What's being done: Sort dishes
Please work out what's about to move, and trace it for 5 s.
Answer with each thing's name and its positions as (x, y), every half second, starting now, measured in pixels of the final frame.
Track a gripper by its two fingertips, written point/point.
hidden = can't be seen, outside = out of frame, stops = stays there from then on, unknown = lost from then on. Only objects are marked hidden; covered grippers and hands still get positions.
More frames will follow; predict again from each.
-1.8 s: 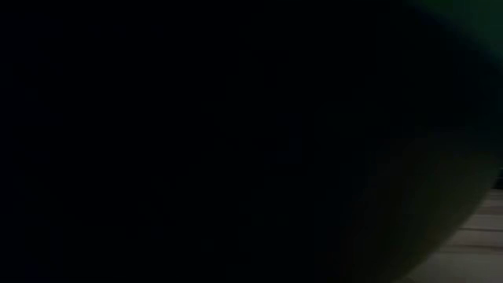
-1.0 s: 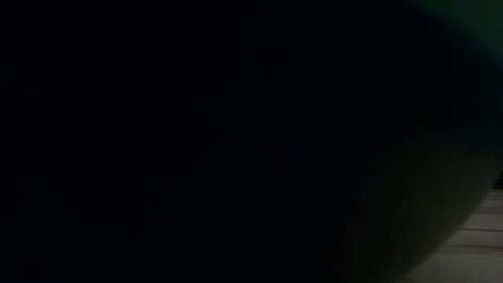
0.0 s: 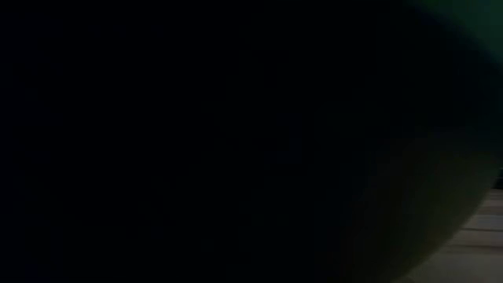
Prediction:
light green plate: (236, 102) (236, 102) (236, 102) (236, 97) (236, 79) hidden hidden (236, 16) (241, 30) (253, 35) (266, 13)
dark green plate: (196, 149) (196, 149) (196, 149) (197, 146) (200, 130) (209, 102) (212, 83) (212, 76) (203, 117) (201, 155) (204, 163)

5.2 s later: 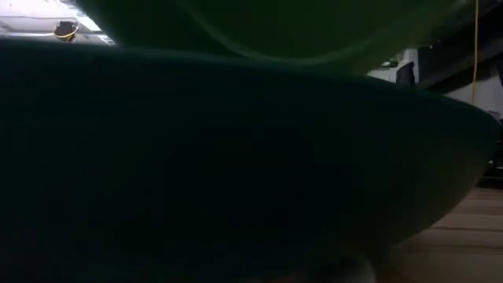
light green plate: (271, 0) (275, 8) (279, 15) (272, 31) (247, 60) (224, 84) (207, 90) (210, 88) (218, 84) (218, 91) hidden
black robot gripper: outside outside outside outside outside (212, 61)/(222, 60) (196, 70)/(205, 68) (199, 69)/(208, 68) (207, 62)/(216, 60) (205, 70)/(215, 68) (196, 78)/(206, 75)

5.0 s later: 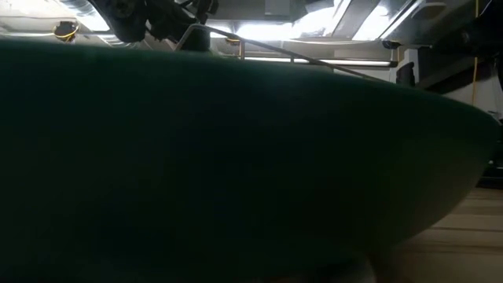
black robot gripper: (196, 78)/(206, 75) (196, 79)/(205, 76) (193, 82)/(203, 79) (191, 84)/(200, 81) (187, 88)/(196, 85) (187, 91)/(196, 88) (186, 92)/(195, 89) (184, 94)/(194, 91) (182, 95)/(193, 93) (178, 96)/(195, 93) (174, 96)/(198, 93)

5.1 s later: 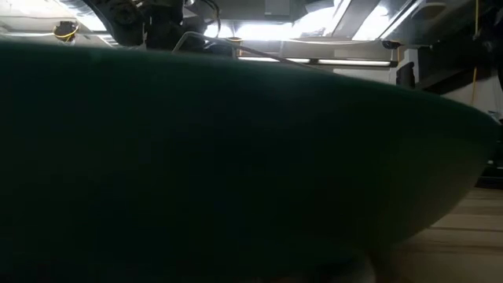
dark green plate: (204, 164) (204, 164) (204, 164) (204, 164) (204, 164) (204, 164) (204, 164) (204, 163) (203, 161) (201, 158) (211, 112)
black robot gripper: (173, 96)/(198, 94) (170, 88)/(200, 86) (161, 69)/(193, 71) (171, 30)/(196, 30) outside outside outside (6, 33)/(62, 21) (17, 60)/(77, 34) (27, 87)/(92, 46) outside

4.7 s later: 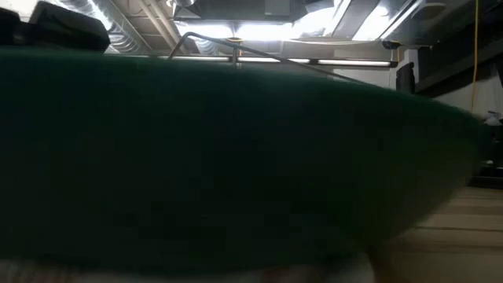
dark green plate: (200, 157) (217, 81) (236, 37) (267, 37) (376, 31) (351, 9) (299, 25) (260, 66) (249, 86) (243, 99) (241, 106)
black robot gripper: (31, 98)/(98, 51) outside outside outside outside outside (273, 24)/(284, 22) (251, 60)/(261, 57) (242, 79)/(251, 76) (238, 92)/(248, 88) (237, 98)/(246, 94)

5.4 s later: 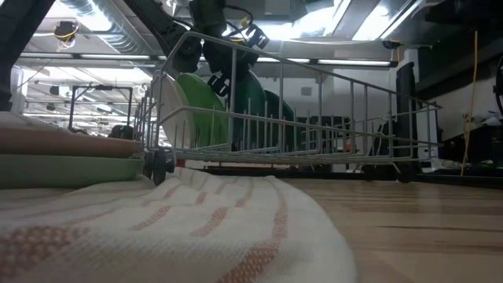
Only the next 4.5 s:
black robot gripper: (237, 101)/(246, 97) (234, 104)/(244, 100) (237, 100)/(246, 96) (236, 101)/(245, 97) (231, 106)/(241, 103) (228, 107)/(237, 104) (224, 105)/(236, 104) (219, 101)/(243, 101) (218, 100)/(248, 97) (218, 102)/(249, 96)

